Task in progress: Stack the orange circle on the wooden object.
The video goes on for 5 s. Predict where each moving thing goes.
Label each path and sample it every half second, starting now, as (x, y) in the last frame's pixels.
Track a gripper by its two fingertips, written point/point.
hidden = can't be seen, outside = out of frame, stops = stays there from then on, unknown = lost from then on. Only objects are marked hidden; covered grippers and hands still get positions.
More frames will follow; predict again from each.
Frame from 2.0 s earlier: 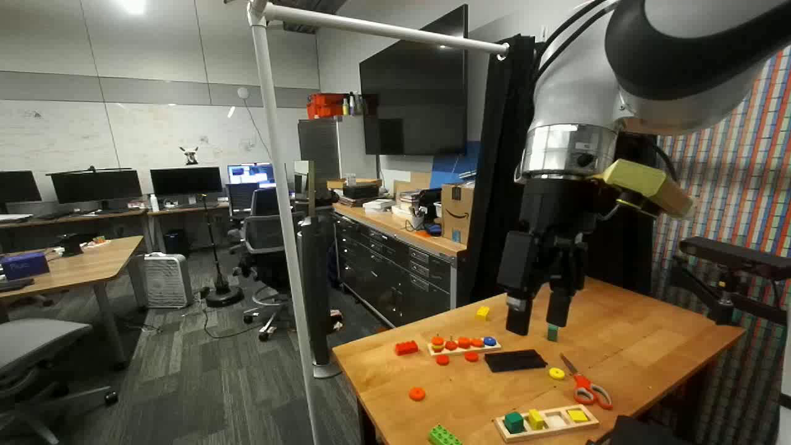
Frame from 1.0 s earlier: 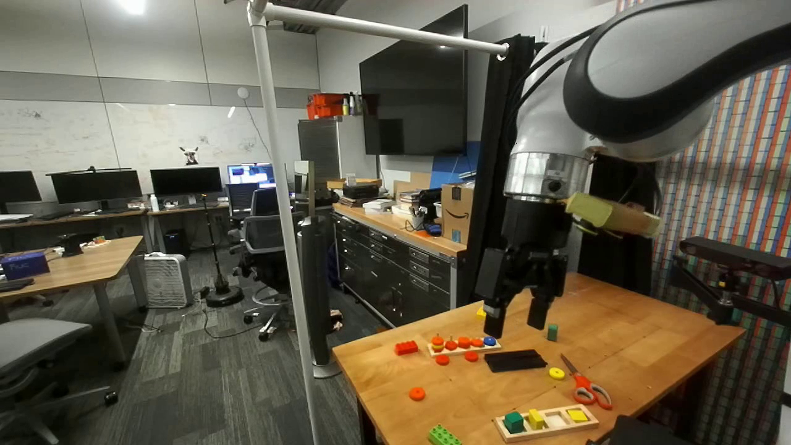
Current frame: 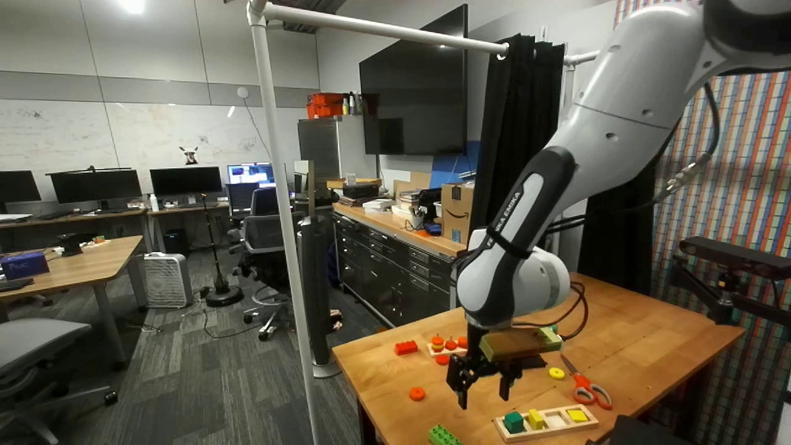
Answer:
gripper: (502, 397)/(464, 406) (476, 406)/(441, 415) (453, 401)/(420, 409) (443, 404)/(411, 413) (439, 398)/(407, 409) (427, 387)/(397, 398) (426, 384)/(396, 395) (426, 384)/(397, 395) (429, 386)/(399, 396) (431, 389)/(400, 398) (426, 394)/(410, 399)

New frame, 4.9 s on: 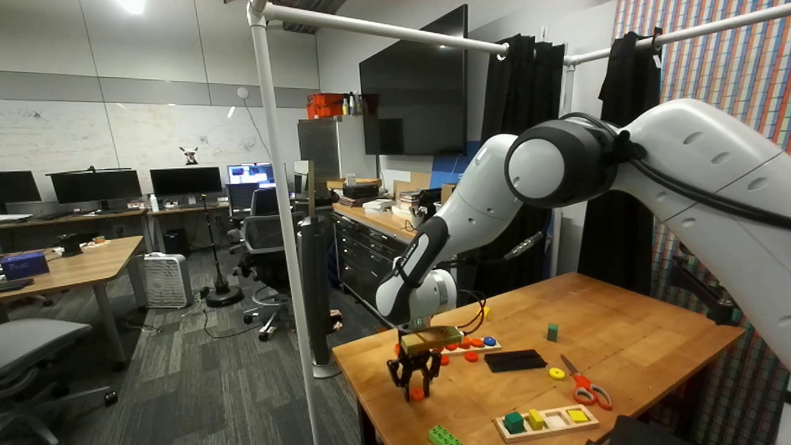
orange ring: (417, 393) (418, 391) (417, 359) (434, 335) (448, 328) (456, 330) (456, 329) (454, 332) stops
gripper: (427, 393)/(408, 399) (426, 393)/(412, 397) (422, 360)/(408, 364) (440, 334)/(427, 338) (458, 328)/(446, 332) (463, 330)/(451, 335) (466, 329)/(454, 333) (461, 331)/(449, 335) stops

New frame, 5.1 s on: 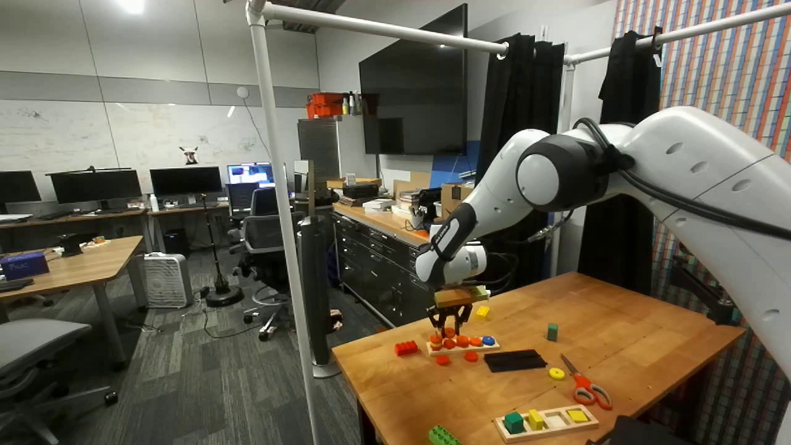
gripper: (457, 334)/(445, 336) (458, 336)/(445, 337) (459, 337)/(446, 338) (459, 337)/(446, 338) (461, 339)/(446, 340) (468, 336)/(439, 338) (450, 332)/(422, 337) (431, 320)/(401, 331) (440, 303)/(407, 316) (486, 290)/(448, 302) (562, 265)/(526, 278)

